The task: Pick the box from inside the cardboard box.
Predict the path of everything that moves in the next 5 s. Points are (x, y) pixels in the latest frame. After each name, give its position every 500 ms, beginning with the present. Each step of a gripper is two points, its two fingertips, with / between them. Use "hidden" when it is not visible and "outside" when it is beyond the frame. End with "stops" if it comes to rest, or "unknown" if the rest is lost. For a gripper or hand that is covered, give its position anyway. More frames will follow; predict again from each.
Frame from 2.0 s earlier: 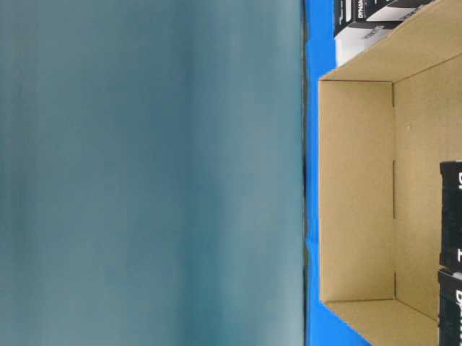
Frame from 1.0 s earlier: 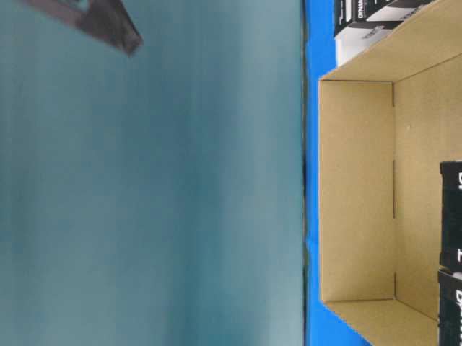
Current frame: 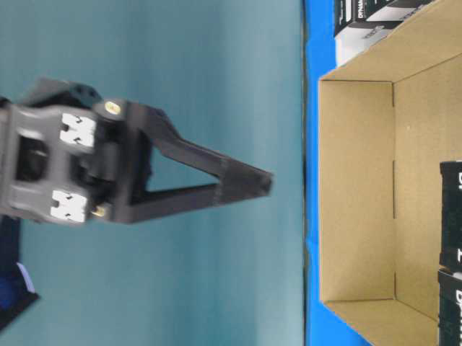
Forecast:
black Dynamixel box: (453, 216) (453, 216) (453, 216) (453, 216) (453, 215) (452, 212) (443, 204) (426, 201) (414, 200) stops
black robot gripper: (270, 184)/(263, 180) (329, 200)/(321, 192) (388, 216)/(380, 203) (441, 230)/(431, 214) (461, 236)/(452, 221) (461, 227)/(451, 211) (451, 215)/(433, 202) (413, 210)/(399, 199) (387, 207)/(373, 196) (302, 198)/(284, 190) (165, 182)/(144, 181)

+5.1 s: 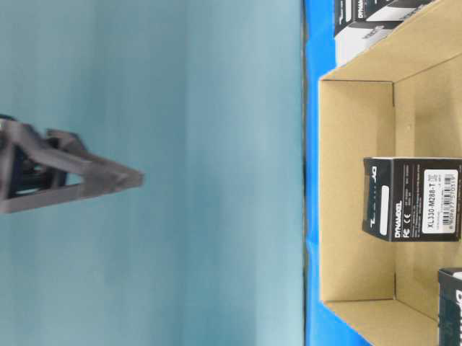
black Dynamixel box: (413, 199) (413, 199) (413, 199) (413, 199) (413, 199) (413, 199) (367, 194) (257, 181) hidden hidden hidden
black robot gripper: (142, 179)/(119, 180) (139, 178)/(120, 181) (242, 185)/(228, 186) (338, 194)/(322, 194) (395, 201)/(373, 197) (434, 203)/(402, 196) (397, 196)/(368, 192) (272, 181)/(252, 181) outside outside outside

